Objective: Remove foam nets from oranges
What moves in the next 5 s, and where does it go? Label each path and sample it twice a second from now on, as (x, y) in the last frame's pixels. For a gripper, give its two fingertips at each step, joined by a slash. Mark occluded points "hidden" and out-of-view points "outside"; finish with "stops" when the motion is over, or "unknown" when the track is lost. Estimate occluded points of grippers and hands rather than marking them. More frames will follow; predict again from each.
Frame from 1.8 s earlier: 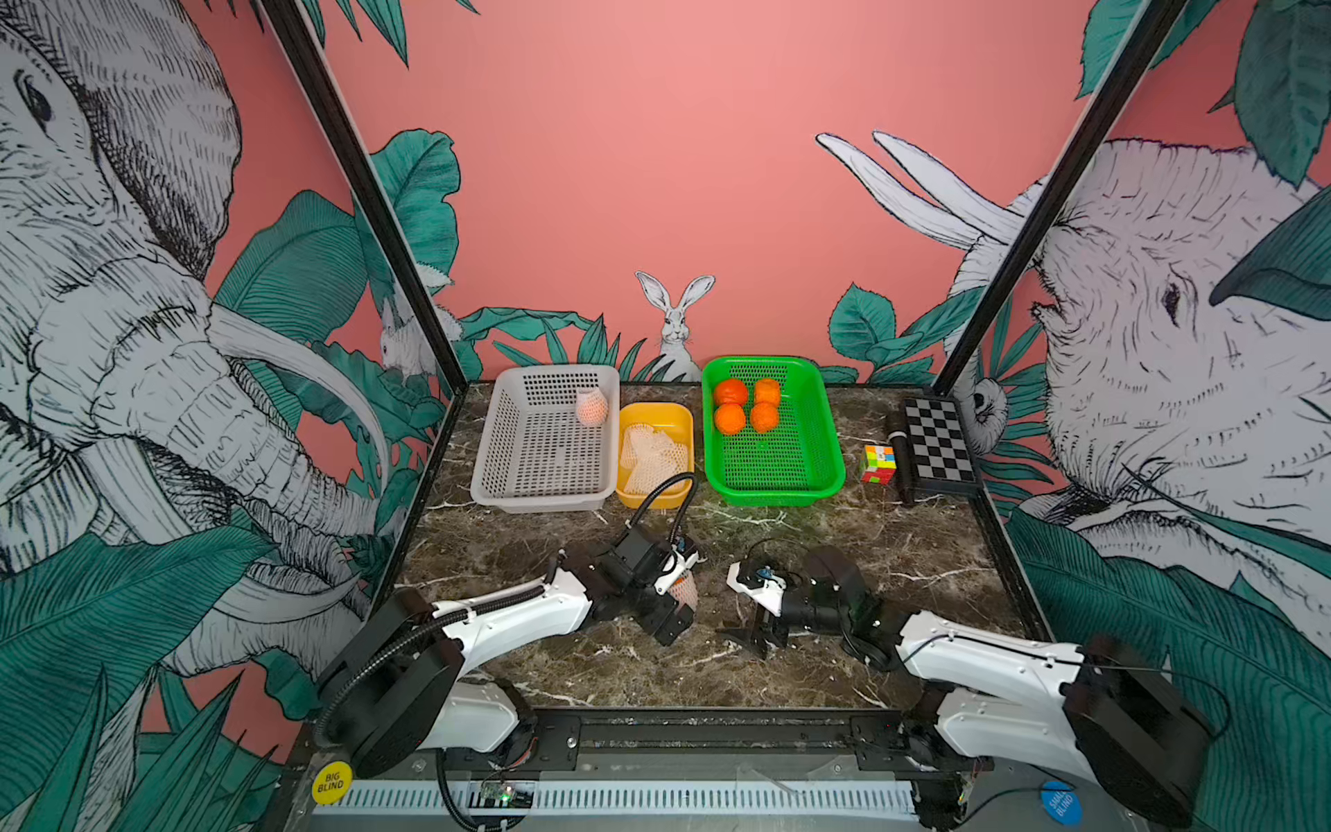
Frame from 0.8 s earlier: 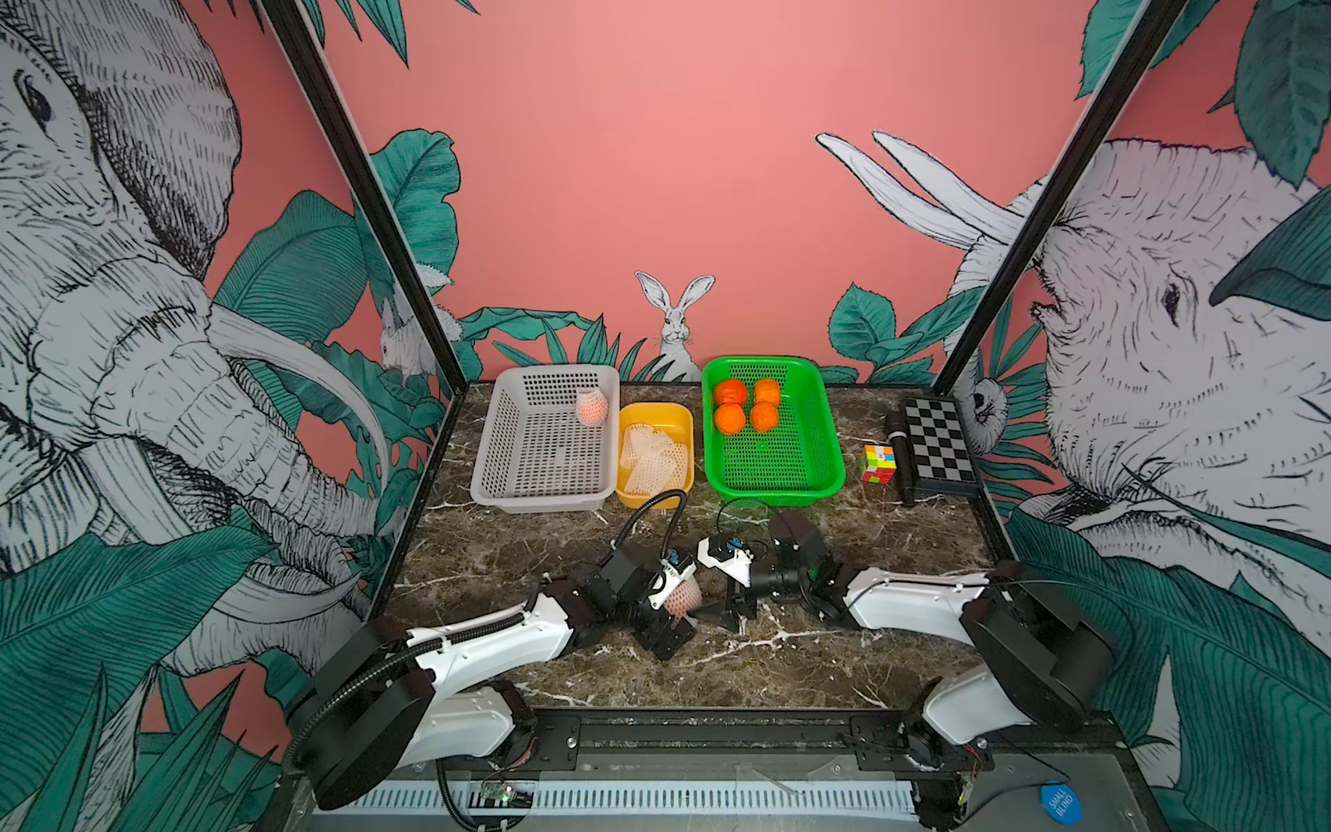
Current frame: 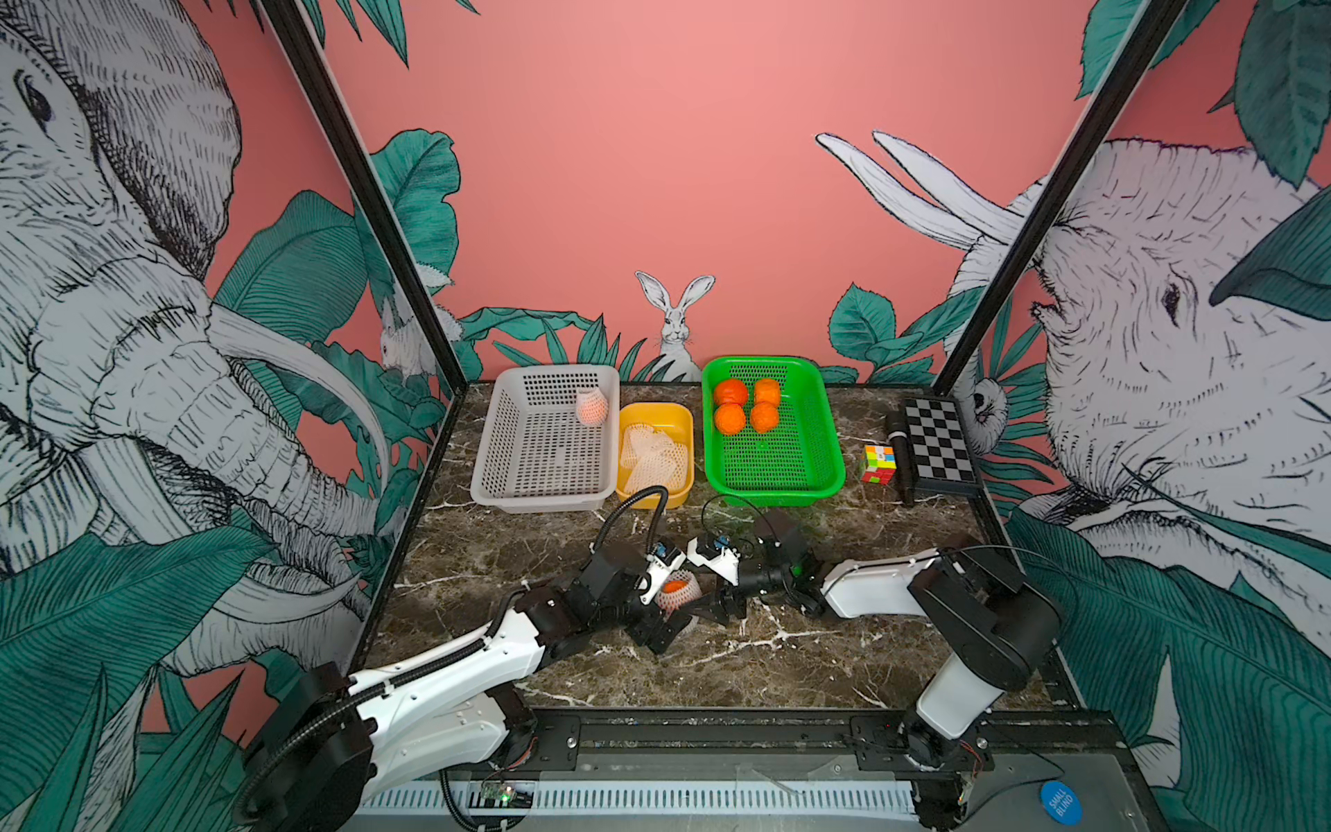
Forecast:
orange: (678, 595) (679, 599) (674, 601) (674, 601) (675, 605) (681, 606) (686, 601) (675, 596) (655, 592) (649, 582) (649, 582)
white foam net: (678, 595) (679, 599) (676, 597) (674, 597) (675, 601) (679, 601) (685, 584) (691, 561) (694, 542) (678, 526) (671, 498)
left gripper: (688, 620)/(676, 574) (669, 602)/(676, 577) (653, 583)/(661, 558) (647, 575)/(654, 552) (648, 577)/(654, 556) (650, 576)/(656, 556) (652, 567)/(660, 544) (662, 564)/(675, 543) (675, 550)/(692, 538) (666, 534)/(678, 522) (667, 497)/(678, 485)
right gripper: (686, 607)/(699, 580) (689, 613)/(704, 582) (683, 610)/(701, 581) (671, 604)/(692, 579) (668, 596)/(683, 579) (671, 586)/(681, 578) (677, 566)/(684, 561) (684, 539)/(688, 533) (686, 517)/(688, 509) (685, 508)/(689, 499) (692, 484)/(694, 472)

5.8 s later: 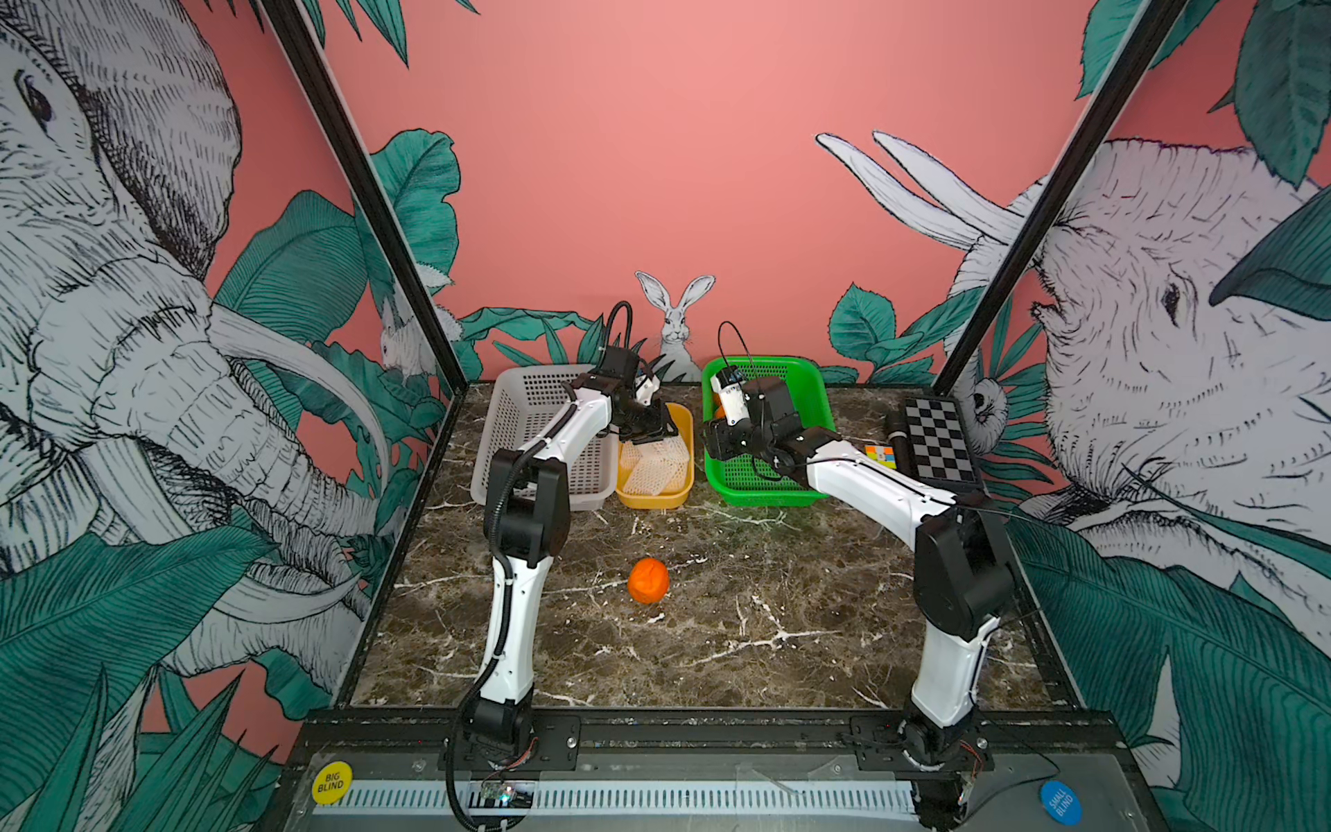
left gripper: (670, 439)/(678, 428) (672, 433)/(678, 424) (676, 422)/(680, 408) (665, 426)/(668, 404) (651, 447)/(653, 422) (647, 474)/(651, 453) (645, 483)/(649, 462) (642, 483)/(648, 460) (639, 492)/(645, 468) (628, 526)/(637, 501) (619, 553)/(627, 530)
right gripper: (703, 447)/(701, 431) (695, 443)/(693, 428) (691, 439)/(688, 426) (693, 439)/(691, 428) (678, 447)/(676, 435) (663, 462)/(655, 441) (655, 462)/(645, 443) (651, 457)/(640, 436) (650, 461)/(643, 439) (654, 494)/(667, 467) (651, 562)/(656, 526)

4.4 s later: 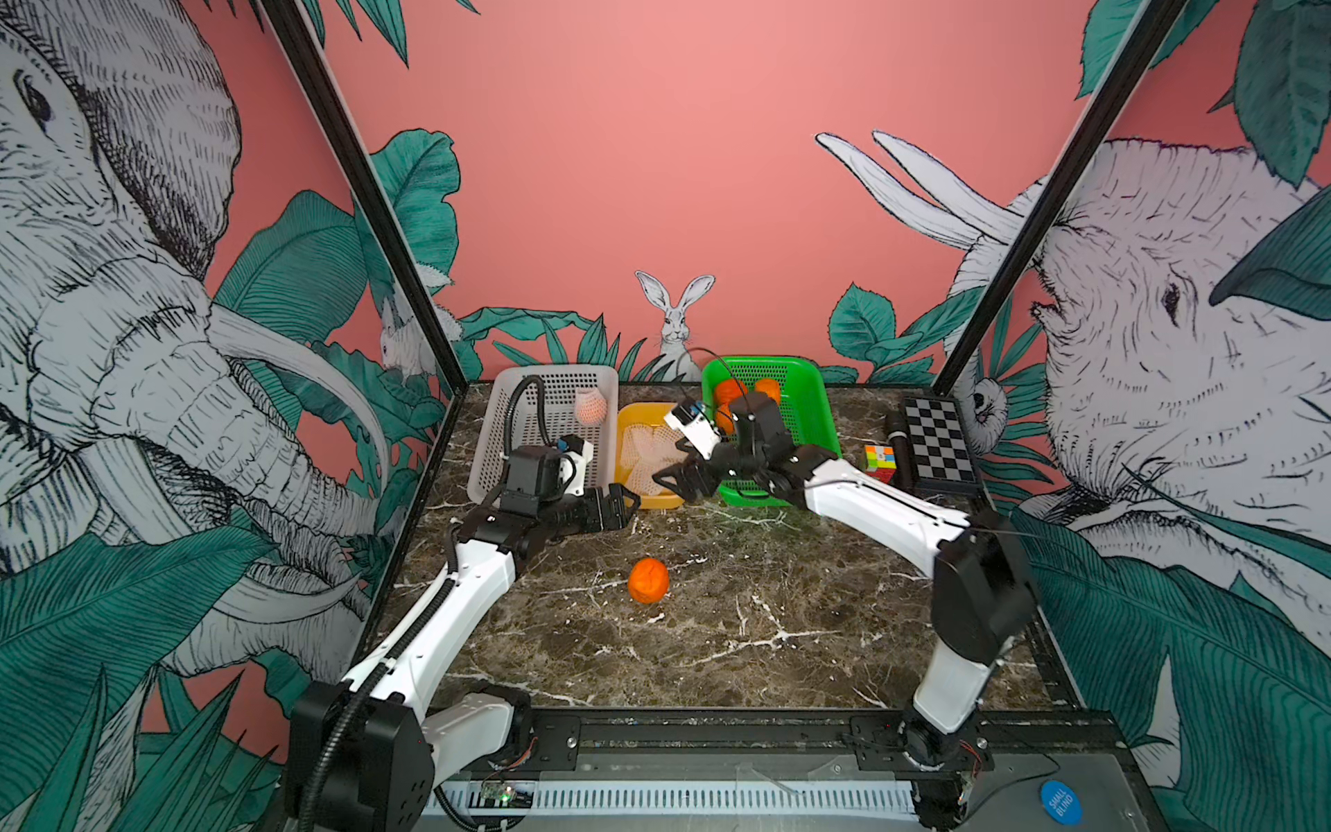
orange: (649, 580) (649, 580) (649, 580) (651, 578) (697, 526) (738, 465) (745, 441) (736, 442) (734, 446) stops
left gripper: (630, 520)/(638, 495) (621, 548)/(629, 524) (613, 568)/(622, 545) (609, 566)/(618, 543) (616, 541)/(624, 518) (620, 511)/(628, 488) (620, 497)/(627, 475) (620, 497)/(626, 474) (619, 497)/(626, 474) (618, 497)/(624, 474) (597, 466)/(599, 441)
right gripper: (655, 480)/(670, 456) (652, 549)/(658, 514) (647, 603)/(647, 562) (647, 599)/(651, 560) (688, 545)/(699, 512) (731, 483)/(733, 454) (737, 456)/(735, 431) (727, 455)/(725, 431) (723, 458)/(720, 434) (720, 453)/(714, 428) (738, 453)/(730, 426)

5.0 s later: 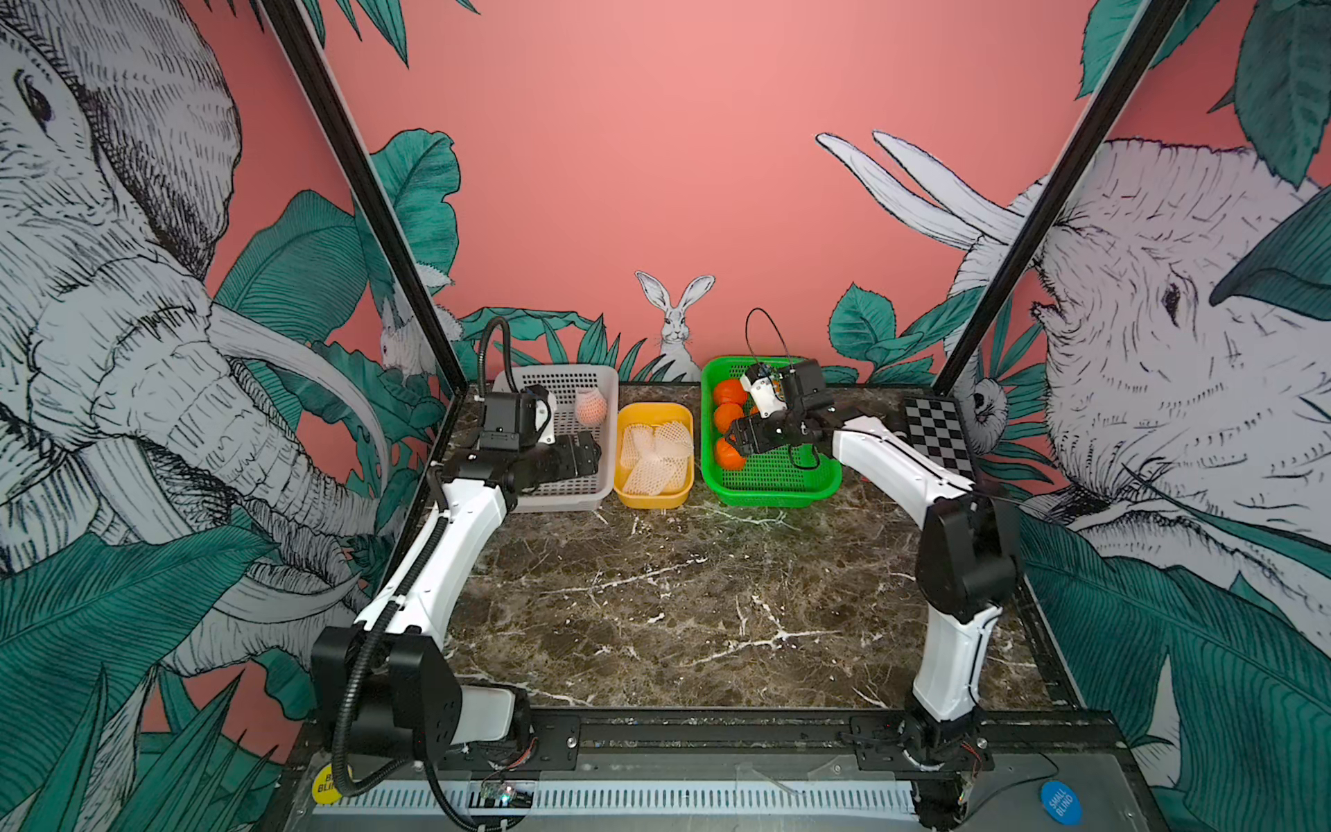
orange: (591, 408) (591, 408) (591, 408) (591, 408) (584, 404) (586, 415) (627, 480) (662, 540) (689, 588) (692, 599) (691, 599)
white foam net: (591, 408) (591, 408) (591, 408) (591, 408) (584, 404) (586, 414) (627, 479) (662, 538) (689, 588) (692, 599) (691, 599)
left gripper: (597, 466)/(599, 441) (599, 401)/(597, 376) (599, 406)/(597, 383) (603, 410)/(601, 387) (596, 411)/(594, 388) (598, 426)/(598, 403) (638, 498)/(643, 472) (672, 560)/(679, 532) (699, 609)/(702, 578) stops
right gripper: (738, 453)/(730, 426) (742, 501)/(734, 476) (738, 495)/(730, 470) (734, 497)/(726, 472) (732, 495)/(724, 470) (731, 503)/(726, 478) (736, 551)/(749, 530) (740, 584)/(766, 566) (746, 592)/(773, 579) stops

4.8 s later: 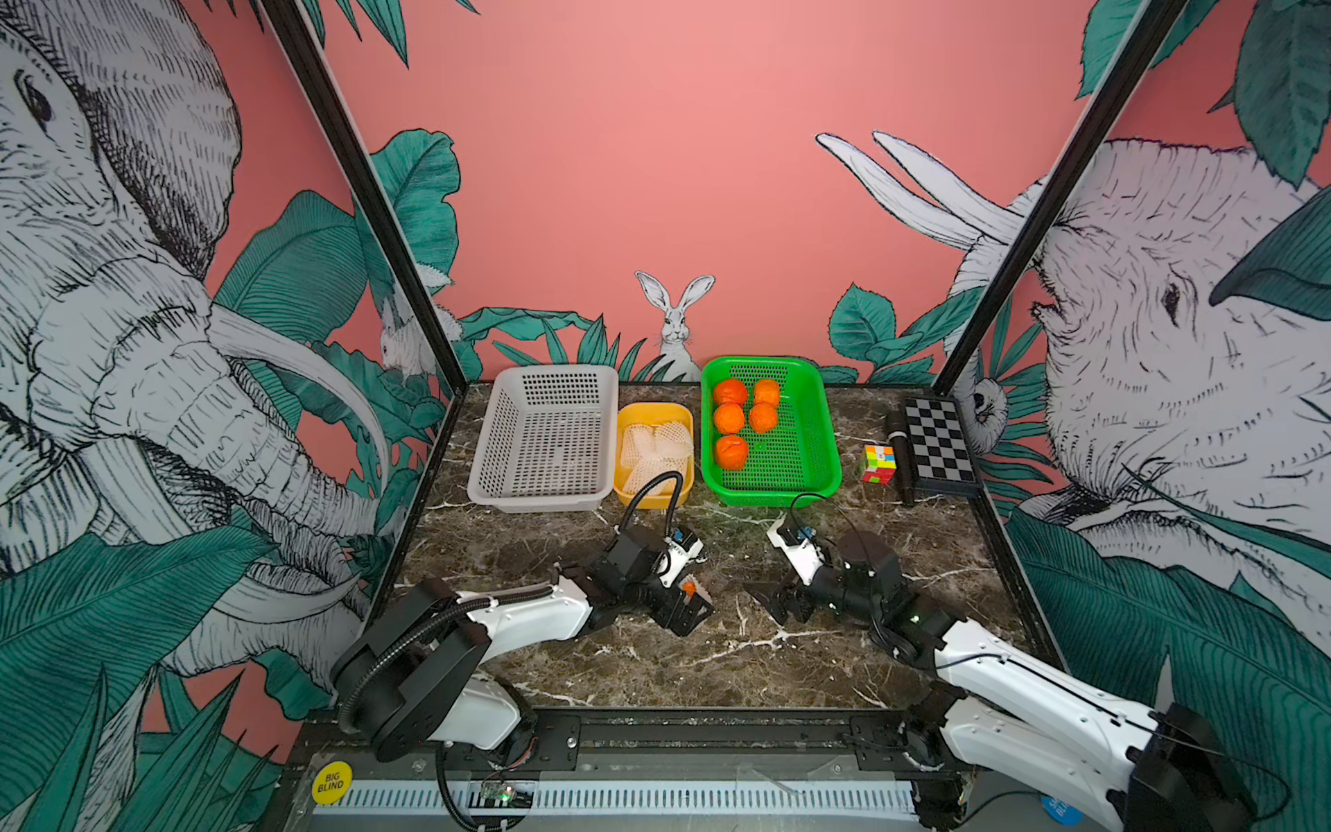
left gripper: (705, 618)/(701, 584) (705, 618)/(701, 584) (703, 628)/(697, 591) (702, 627)/(695, 591) (701, 622)/(693, 589) (685, 616)/(684, 585) (668, 610)/(676, 581) (655, 605)/(670, 579) stops
right gripper: (747, 593)/(774, 580) (745, 595)/(772, 580) (727, 600)/(746, 580) (714, 603)/(730, 582) (703, 605)/(718, 584) (696, 617)/(712, 590) (690, 629)/(706, 596) (683, 637)/(700, 600) (678, 629)/(697, 597) (680, 624)/(699, 596) (683, 619)/(702, 595)

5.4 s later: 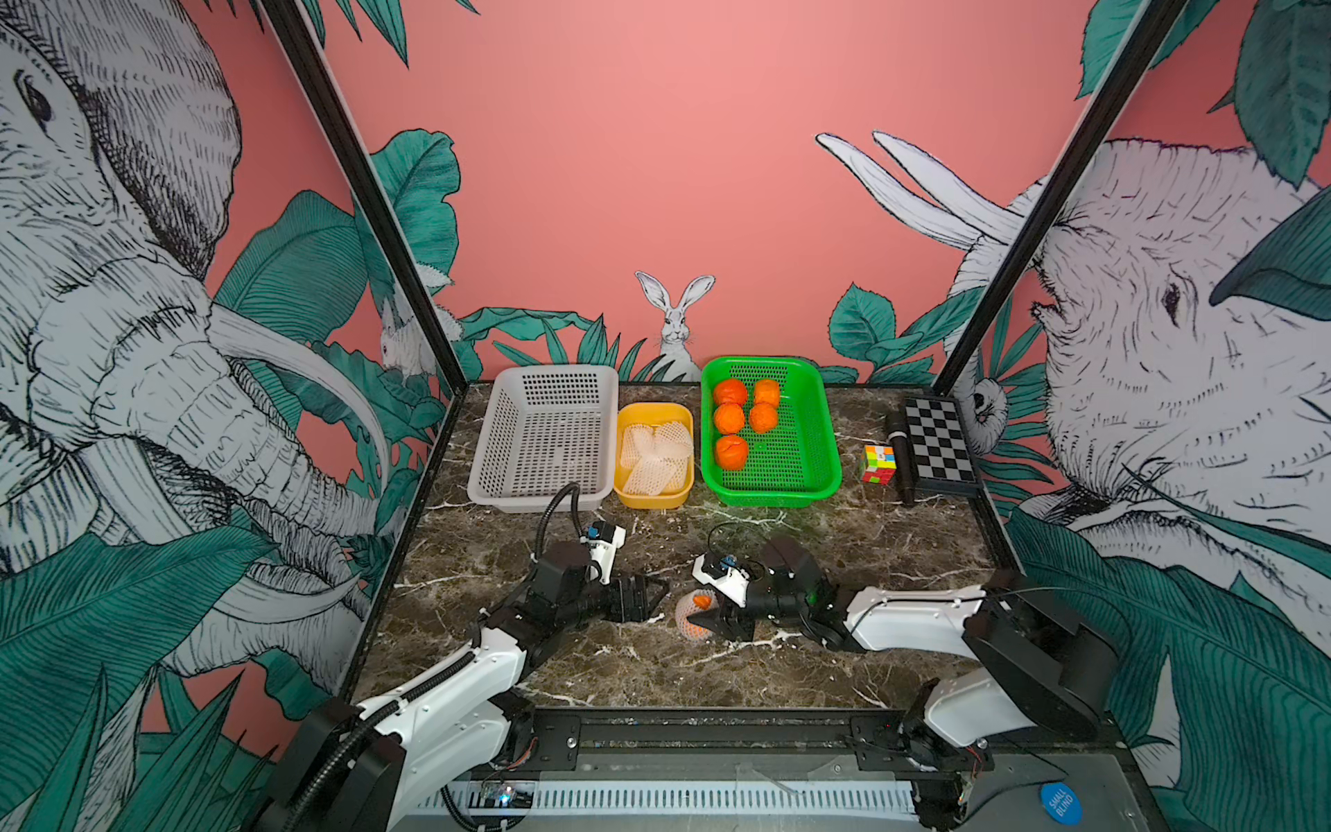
white foam net: (697, 614) (699, 618) (705, 614) (713, 612) (717, 609) (720, 607) (719, 607) (718, 605) (715, 603) (711, 598) (711, 591)
left gripper: (657, 612)/(670, 584) (657, 609)/(670, 584) (659, 603)/(674, 576) (662, 602)/(676, 576) (663, 602)/(678, 578) (667, 596)/(683, 573) (674, 583)/(693, 560) stops
right gripper: (688, 618)/(705, 597) (693, 607)/(705, 593) (701, 599)/(709, 587) (709, 602)/(718, 589) (720, 604)/(731, 592) (730, 621)/(740, 592) (732, 648)/(738, 590) (719, 625)/(732, 585) (710, 605)/(724, 582) (708, 588)/(718, 577) (709, 578)/(718, 570)

